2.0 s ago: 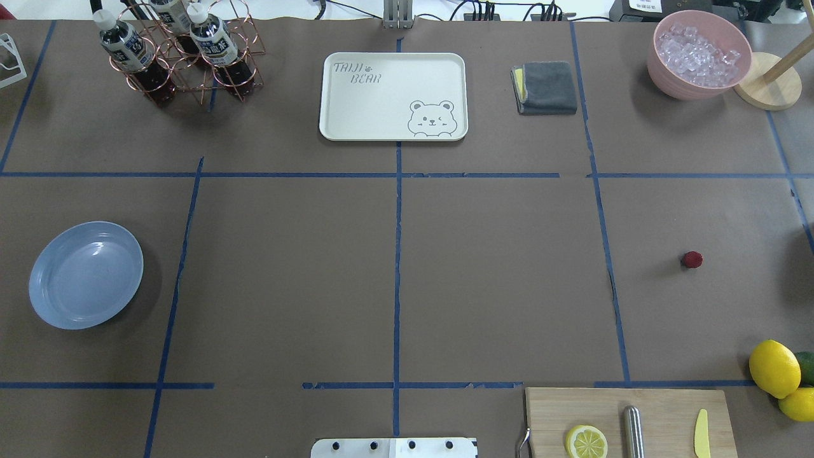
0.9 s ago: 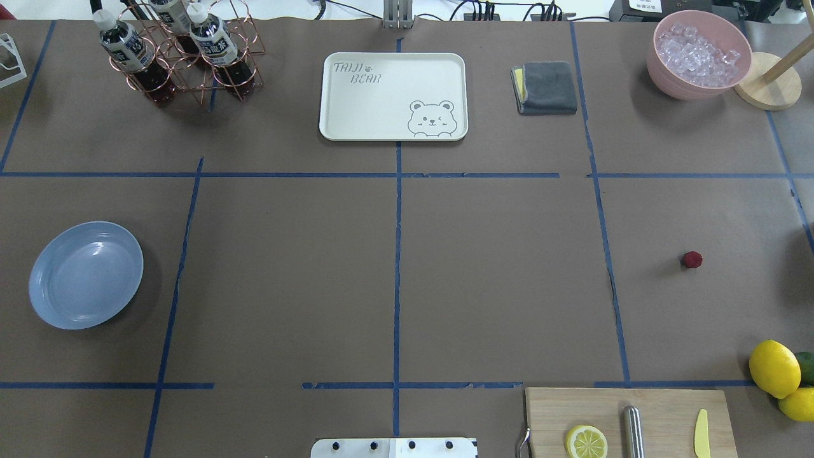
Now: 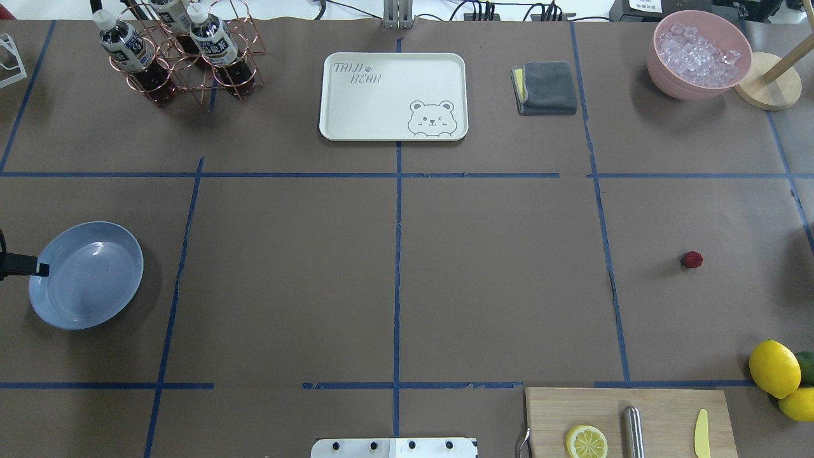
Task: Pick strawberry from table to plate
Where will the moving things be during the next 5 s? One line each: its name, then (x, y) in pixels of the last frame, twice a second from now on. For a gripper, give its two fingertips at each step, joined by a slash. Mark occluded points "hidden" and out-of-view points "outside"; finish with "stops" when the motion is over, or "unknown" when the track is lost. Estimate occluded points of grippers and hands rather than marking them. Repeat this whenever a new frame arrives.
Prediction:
blue plate: (86, 275) (87, 275) (90, 273) (94, 271) (97, 270) (183, 190) (285, 191) (362, 236) (397, 261) stops
robot's left gripper: (4, 273)/(46, 270) (23, 270)/(55, 268) (34, 270)/(54, 268) (43, 271)/(46, 271) (49, 252)/(51, 252) (119, 185)/(121, 184) (246, 206)/(248, 205) (332, 258)/(334, 257) (348, 282)/(350, 281) (332, 278)/(355, 266) (292, 254)/(338, 235)
robot's right gripper: outside outside outside outside outside outside outside outside outside outside (773, 166)/outside

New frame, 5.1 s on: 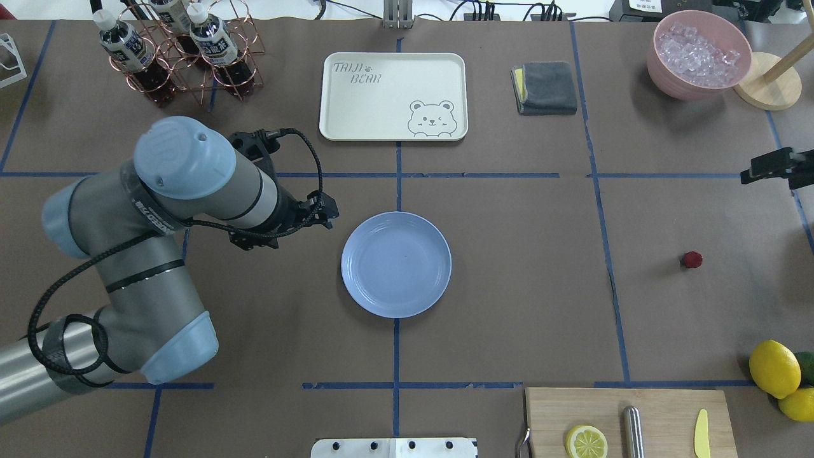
red strawberry: (692, 260) (692, 260) (692, 260) (692, 260) (689, 260) (689, 260) (625, 243) (536, 220) (487, 228) (444, 241) (401, 254)
robot's left gripper: (278, 241)/(326, 224) (211, 179)/(267, 164) (198, 170)/(254, 155) (196, 170)/(252, 155) (196, 170)/(252, 155) (195, 170)/(251, 155) (165, 160)/(222, 150) (96, 140)/(156, 143) (22, 118)/(85, 133) outside/(22, 116) outside
robot's right gripper: (745, 178)/(790, 182) (689, 223)/(733, 225) (666, 246)/(709, 246) (669, 253)/(709, 253) (673, 255)/(705, 255) (682, 256)/(696, 256) (648, 235)/(663, 234) (531, 210)/(547, 211) (434, 232)/(451, 234) (390, 246)/(406, 248) (384, 252)/(402, 254)

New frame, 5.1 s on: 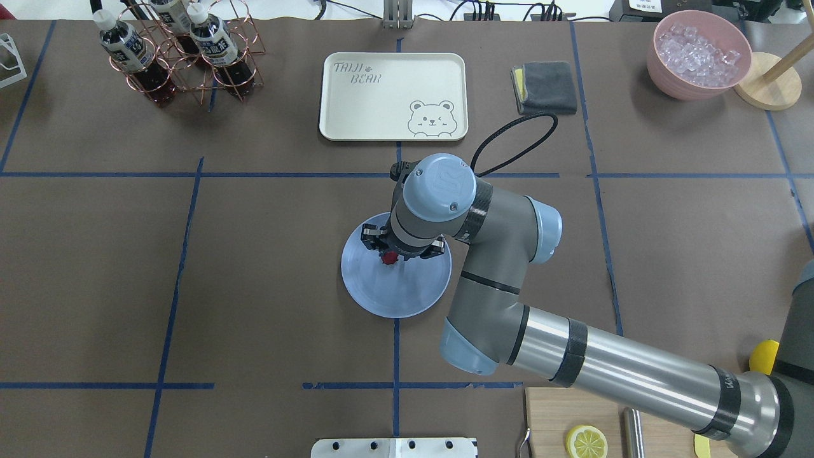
robot's right gripper: (382, 252)/(404, 255) (373, 246)/(415, 253) (436, 201)/(488, 207) (582, 153)/(638, 150) (747, 146)/(799, 140) outside outside outside outside stops

